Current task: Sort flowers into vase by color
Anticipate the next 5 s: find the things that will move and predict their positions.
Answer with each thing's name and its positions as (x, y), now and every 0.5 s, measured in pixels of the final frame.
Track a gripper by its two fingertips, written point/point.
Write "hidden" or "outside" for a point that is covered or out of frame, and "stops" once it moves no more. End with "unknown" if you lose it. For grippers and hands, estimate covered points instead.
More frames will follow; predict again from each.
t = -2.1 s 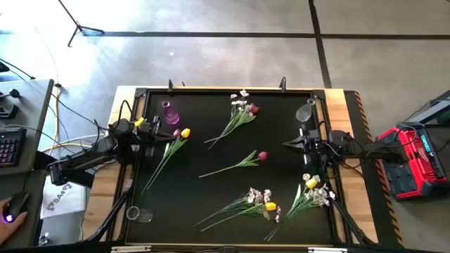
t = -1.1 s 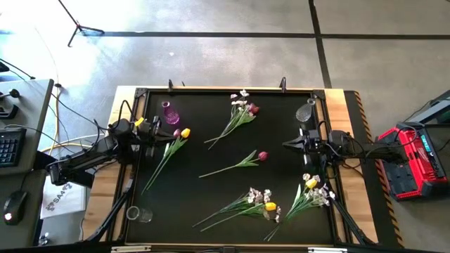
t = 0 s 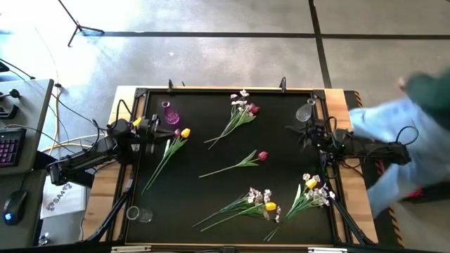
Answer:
left gripper: (175, 133)/(175, 134) (172, 119)/(172, 121) (186, 126)/(186, 127) (215, 128)/(214, 131) (229, 129)/(225, 134) (232, 131)/(226, 137) (231, 121)/(224, 129) (225, 100)/(218, 110) (211, 106)/(201, 117) (206, 112)/(194, 123) (205, 109)/(194, 121)
right gripper: (285, 126)/(285, 128) (281, 129)/(281, 131) (281, 131)/(281, 132) (280, 133)/(280, 136) (277, 136)/(277, 139) (276, 138)/(276, 141) (275, 139)/(275, 142) (270, 137)/(271, 142) (259, 140)/(260, 147) (250, 151)/(252, 160) (246, 156)/(249, 165)

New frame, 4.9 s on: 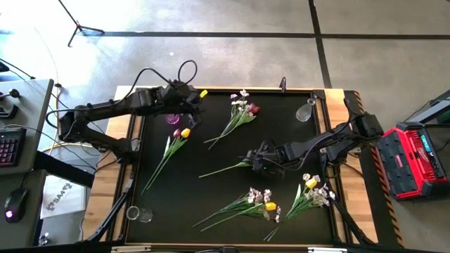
left gripper: (205, 110)/(193, 121) (205, 108)/(195, 119) (212, 106)/(203, 119) (213, 111)/(206, 123) (214, 121)/(208, 131) (213, 126)/(206, 135) (212, 129)/(205, 138) (212, 129)/(206, 137) (212, 130)/(206, 138) (213, 134)/(208, 141) (215, 136)/(210, 143)
right gripper: (245, 155)/(248, 164) (247, 160)/(250, 169) (251, 164)/(255, 173) (254, 171)/(260, 180) (259, 182)/(265, 190) (261, 192)/(267, 200) (266, 211)/(273, 218) (266, 214)/(275, 221) (267, 214)/(276, 221) (266, 215)/(276, 222) (272, 218)/(280, 224)

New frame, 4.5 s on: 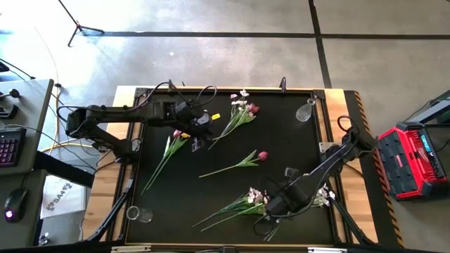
white flower bunch: (307, 200) (307, 200) (307, 200) (309, 201) (311, 202) (307, 195) (282, 161) (271, 133) (271, 126) stops
left gripper: (213, 134)/(208, 141) (215, 136)/(210, 143) (218, 139)/(211, 146) (218, 141)/(212, 147) (217, 142)/(212, 148) (219, 144)/(215, 150) (229, 149)/(228, 156) (236, 150)/(233, 157) (238, 149)/(234, 156) (236, 144)/(233, 150) (234, 141)/(232, 145)
right gripper: (266, 215)/(276, 222) (272, 218)/(280, 224) (277, 221)/(284, 226) (280, 223)/(285, 227) (282, 224)/(285, 227) (280, 215)/(282, 217) (262, 168)/(263, 170) (250, 143)/(252, 145) (250, 136)/(251, 138) stops

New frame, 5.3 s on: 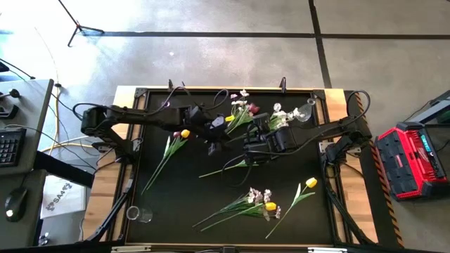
white flower bunch: (271, 125) (276, 120) (280, 114) (288, 101) (296, 92) (296, 84) (295, 78) (293, 76) (298, 73) (314, 72) (324, 76)
left gripper: (231, 141)/(230, 143) (236, 131)/(235, 133) (241, 121)/(241, 123) (245, 109)/(245, 111) (246, 104)/(246, 106) (246, 102)/(246, 104) (245, 103)/(245, 105) (246, 109)/(246, 112) (241, 111)/(240, 117) (222, 107)/(223, 113) (214, 108)/(216, 113)
right gripper: (250, 132)/(251, 135) (256, 128)/(259, 134) (262, 123)/(266, 134) (268, 121)/(265, 130) (277, 112)/(267, 116) (283, 101)/(272, 102) (276, 94)/(265, 91) (270, 90)/(262, 84) (282, 90)/(278, 86) (305, 92)/(302, 90) (314, 92)/(312, 91)

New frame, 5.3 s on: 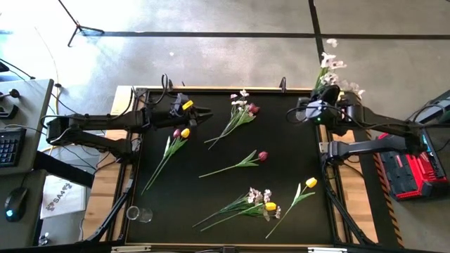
white flower bunch: (328, 79) (332, 79) (344, 77) (334, 75) (323, 76) (319, 86) (315, 89) stops
left gripper: (212, 110)/(214, 115) (213, 111)/(215, 116) (216, 112)/(218, 117) (219, 112)/(221, 117) (219, 112)/(221, 117) (218, 112)/(220, 117) (215, 116)/(217, 121) (214, 121)/(216, 126) (218, 128)/(216, 133) (222, 135)/(217, 139) (227, 132)/(224, 136)
right gripper: (318, 92)/(316, 91) (321, 93)/(319, 92) (331, 91)/(329, 90) (325, 89)/(323, 87) (317, 90)/(315, 88) (314, 96)/(312, 94) (315, 101)/(310, 96) (314, 105)/(309, 97) (304, 106)/(299, 99) (295, 108)/(290, 101) (296, 111)/(290, 103)

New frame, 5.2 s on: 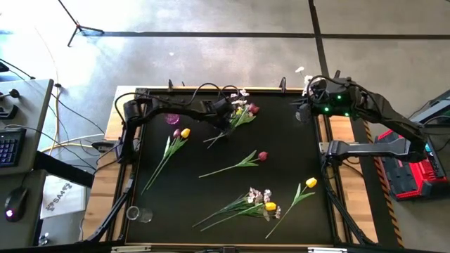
white flower bunch: (235, 117) (235, 116) (249, 93) (256, 77) (267, 78) (278, 84) (296, 83) (330, 76) (364, 65) (383, 59) (371, 73)
left gripper: (229, 131)/(226, 134) (226, 129)/(224, 131) (236, 110)/(234, 112) (246, 102)/(245, 104) (252, 105)/(251, 107) (252, 110)/(250, 115) (249, 111)/(247, 118) (248, 108)/(246, 118) stops
right gripper: (296, 112)/(290, 104) (295, 110)/(290, 103) (295, 105)/(289, 96) (267, 104)/(270, 95) (259, 108)/(264, 100) (264, 107)/(266, 104) (284, 106)/(285, 104) (315, 97)/(316, 95) (338, 82)/(339, 80) (353, 74)/(354, 72) (352, 86)/(353, 84)

